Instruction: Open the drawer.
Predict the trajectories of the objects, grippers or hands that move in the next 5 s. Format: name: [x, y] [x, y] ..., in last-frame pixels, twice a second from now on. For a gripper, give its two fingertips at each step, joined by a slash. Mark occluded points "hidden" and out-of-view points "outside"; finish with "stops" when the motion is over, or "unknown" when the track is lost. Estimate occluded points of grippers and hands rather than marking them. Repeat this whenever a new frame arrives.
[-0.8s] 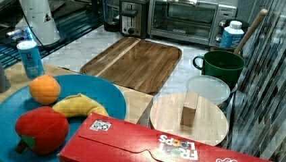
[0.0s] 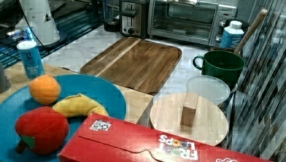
black robot gripper: outside outside outside outside [109, 24]/[133, 18] [116, 38]/[137, 32] [109, 58]/[130, 51] [100, 74]/[121, 67] [94, 84]/[115, 76] [92, 84]/[114, 76] [91, 84]/[114, 76]

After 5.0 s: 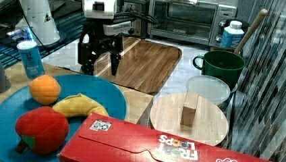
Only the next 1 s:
wooden drawer with black handle: hidden [92, 88] [104, 77]
black robot gripper: [91, 84]/[114, 76] [110, 75]/[130, 68] [125, 63]/[142, 57]

